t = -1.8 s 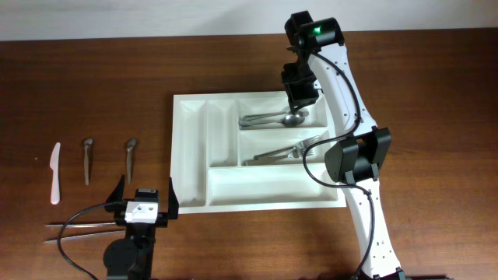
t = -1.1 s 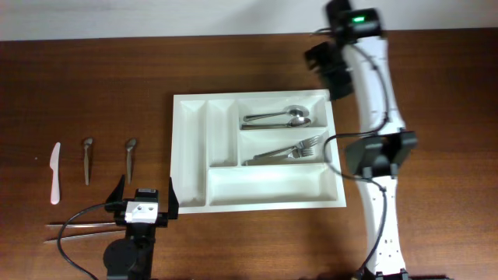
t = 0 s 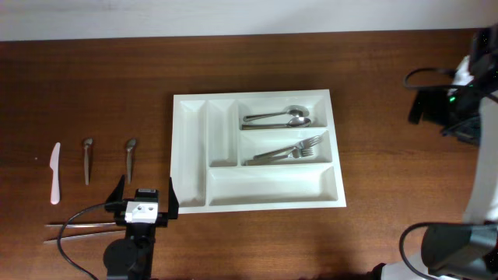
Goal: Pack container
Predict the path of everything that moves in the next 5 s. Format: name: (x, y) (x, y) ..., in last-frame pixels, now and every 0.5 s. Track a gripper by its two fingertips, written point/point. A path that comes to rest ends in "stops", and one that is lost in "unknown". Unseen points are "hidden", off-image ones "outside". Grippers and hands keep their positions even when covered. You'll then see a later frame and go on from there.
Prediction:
robot's left gripper: (125, 177)/(169, 179) (125, 177)/(169, 179) (125, 177)/(169, 179) (125, 177)/(169, 179) (125, 176)/(169, 179) (133, 171)/(178, 179) (121, 168)/(175, 183) (136, 148)/(180, 152) (93, 233)/(112, 188) (81, 257)/(86, 213) (86, 228)/(94, 189)
robot's right gripper: (411, 122)/(456, 137) (389, 150)/(429, 151) (396, 149)/(430, 132) (398, 142)/(432, 125) (404, 147)/(438, 132) stops

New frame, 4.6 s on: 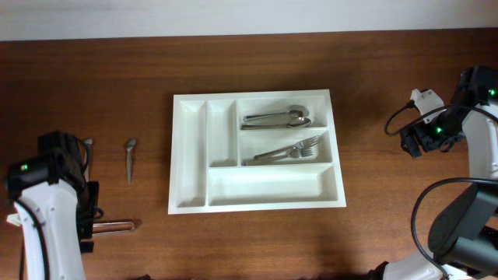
robot's left gripper: (81, 253)/(86, 210) (87, 228)/(96, 189) (89, 263)/(96, 220) (86, 243)/(96, 204) (99, 257)/(103, 218) (99, 257)/(99, 219) (98, 255)/(99, 217) (104, 250)/(104, 213) (106, 250)/(106, 213) (105, 242)/(105, 222) (103, 234)/(103, 229)

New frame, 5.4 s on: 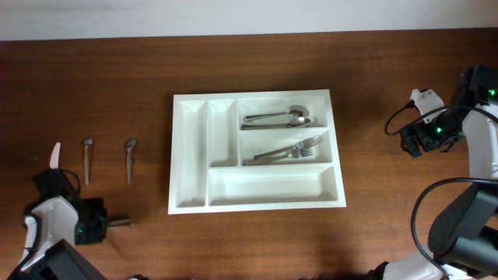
metal tongs: (89, 225) (102, 182) (135, 160) (196, 170) (245, 178) (258, 182) (274, 186) (273, 185) hidden hidden hidden
robot's left gripper: (100, 229)/(101, 225) (65, 176)/(66, 170) (175, 159)/(177, 155) (236, 180)/(238, 175) (254, 182)/(255, 177) (275, 187)/(276, 182) (283, 192)/(285, 187) (282, 188)/(284, 183) (273, 184)/(277, 181) (264, 176)/(269, 178) (253, 163)/(256, 167)

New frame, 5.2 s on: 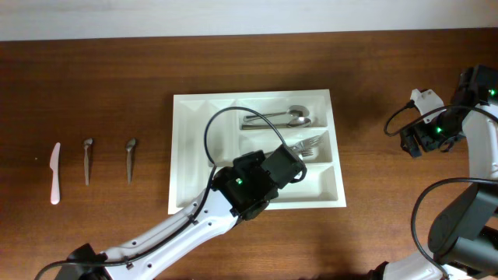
metal tongs: hidden (289, 175) (283, 185) (280, 189) stops
robot's left gripper: (257, 163)/(259, 168) (271, 171)/(272, 176) (267, 184)/(268, 189) (266, 178)/(269, 196) (277, 141)/(282, 162) (212, 83)/(249, 108) (121, 95)/(164, 92) (117, 126)/(155, 119) (110, 142)/(146, 131) (112, 155)/(148, 149) (116, 162)/(151, 157)

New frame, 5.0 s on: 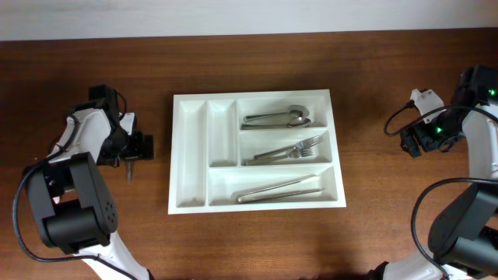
robot's left gripper: (116, 162)/(151, 157) (119, 164)/(154, 160) (108, 168)/(142, 161) (108, 166)/(142, 159) (112, 162)/(147, 158) (111, 163)/(146, 159) (114, 163)/(148, 158) (115, 163)/(150, 158) (123, 162)/(140, 159) (128, 159)/(134, 158) (129, 159)/(132, 159)

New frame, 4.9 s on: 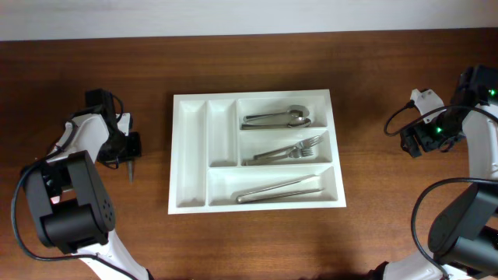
small metal spoon: (131, 159) (126, 151) (156, 126) (186, 131) (190, 143) (193, 149) stops
robot's left gripper: (129, 158)/(132, 158) (125, 148)/(128, 148) (157, 123)/(159, 123) (187, 128)/(190, 128) (184, 125)/(195, 125) (122, 125)/(151, 125) (79, 140)/(113, 134) (70, 158)/(105, 148) (65, 160)/(102, 149) (71, 161)/(108, 153) (72, 164)/(107, 155)

